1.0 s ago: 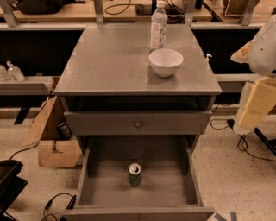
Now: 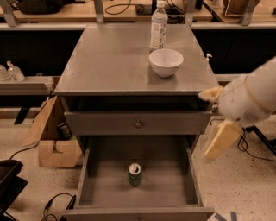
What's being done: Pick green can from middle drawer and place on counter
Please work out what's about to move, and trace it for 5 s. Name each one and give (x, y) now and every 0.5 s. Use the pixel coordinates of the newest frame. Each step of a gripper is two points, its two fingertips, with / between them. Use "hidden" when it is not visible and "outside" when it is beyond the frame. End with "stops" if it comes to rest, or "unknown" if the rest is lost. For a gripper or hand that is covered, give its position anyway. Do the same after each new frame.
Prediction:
green can: (135, 175) (135, 175) (135, 175) (135, 175) (135, 175) (135, 175) (135, 175) (135, 175) (135, 175) (133, 176) (130, 178)
robot gripper: (199, 95)/(207, 159) (179, 119)/(176, 177) (168, 114)/(155, 168) (162, 120)/(150, 173) (159, 123)/(146, 176) (147, 136)/(136, 183) (141, 144)/(131, 189) (137, 150)/(129, 193) (137, 153)/(130, 194) (129, 163)/(126, 188) (124, 168)/(122, 187)

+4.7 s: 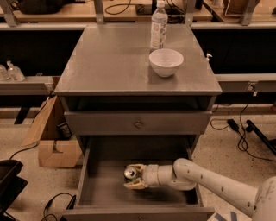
green can: (132, 177) (129, 179) (129, 174) (126, 139) (114, 101) (98, 72) (84, 61) (78, 64) stops
robot gripper: (127, 167)/(124, 186) (123, 168)/(121, 188) (124, 160)/(120, 182) (121, 124)/(115, 144) (108, 87)/(101, 104) (93, 59)/(84, 73) (79, 51)/(69, 61) (74, 54)/(64, 63) (73, 55)/(63, 64) (73, 55)/(62, 65) (73, 54)/(60, 69)

